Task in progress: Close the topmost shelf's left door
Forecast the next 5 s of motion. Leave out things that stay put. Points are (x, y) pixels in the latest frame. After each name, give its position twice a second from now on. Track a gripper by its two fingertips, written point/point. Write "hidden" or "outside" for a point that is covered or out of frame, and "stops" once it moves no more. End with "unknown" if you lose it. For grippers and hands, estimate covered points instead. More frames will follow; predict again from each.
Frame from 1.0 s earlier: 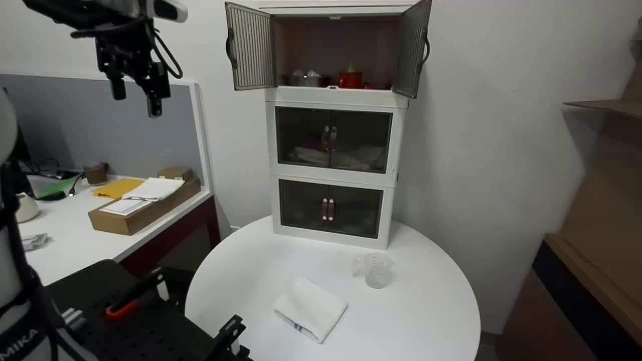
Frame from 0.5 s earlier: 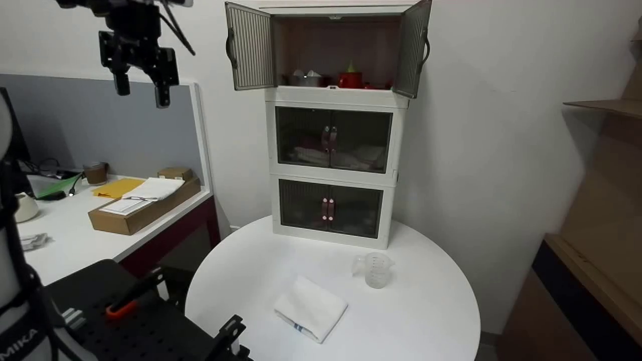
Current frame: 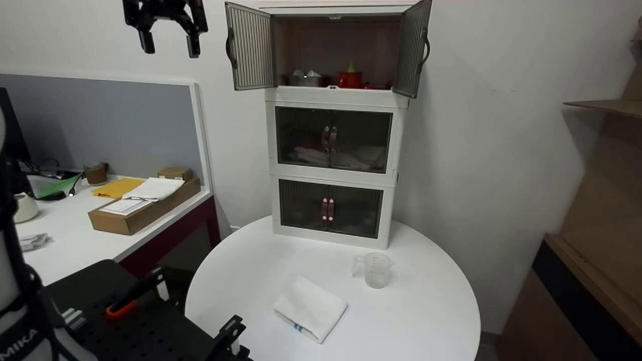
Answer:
ribbed translucent cabinet door: (251, 47) (251, 47) (251, 47) (260, 47) (270, 48) (279, 48) (287, 49) (294, 50) (299, 50) stops
gripper: (195, 59)/(155, 55) (216, 32)/(179, 30) (240, 18)/(205, 19) (258, 11)/(228, 18) (280, 3)/(255, 19) outside/(265, 5) (272, 19)/(248, 24) (294, 43)/(268, 44) (305, 53)/(280, 53) (307, 51)/(281, 54) (313, 54)/(287, 58)

